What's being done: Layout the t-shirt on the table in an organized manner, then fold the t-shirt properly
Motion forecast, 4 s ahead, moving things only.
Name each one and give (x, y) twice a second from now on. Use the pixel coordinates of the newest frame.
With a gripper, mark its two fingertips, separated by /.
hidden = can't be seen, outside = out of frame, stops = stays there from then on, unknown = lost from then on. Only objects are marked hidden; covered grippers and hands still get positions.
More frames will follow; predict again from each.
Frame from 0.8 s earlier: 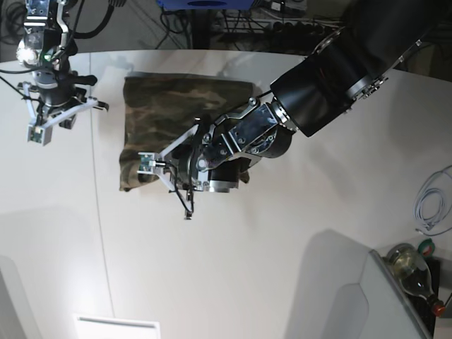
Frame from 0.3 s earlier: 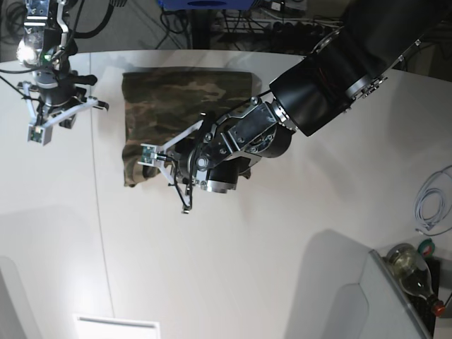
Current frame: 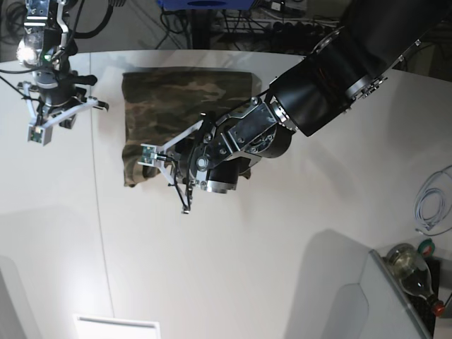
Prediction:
camouflage t-shirt: (187, 126) (187, 127) (189, 136) stops
robot's left gripper: (179, 165)/(179, 161) (178, 172)/(180, 159) (171, 201)/(178, 160) (186, 225)/(187, 182) (231, 228)/(223, 213) (299, 105)/(299, 105) (309, 33)/(309, 33) (294, 9)/(294, 9) outside
robot's right gripper: (67, 130)/(66, 130) (66, 135)/(65, 135) (67, 136)/(67, 135) (68, 135)/(67, 135) (68, 136)/(67, 135) (53, 95)/(52, 95) (74, 1)/(73, 1) outside outside

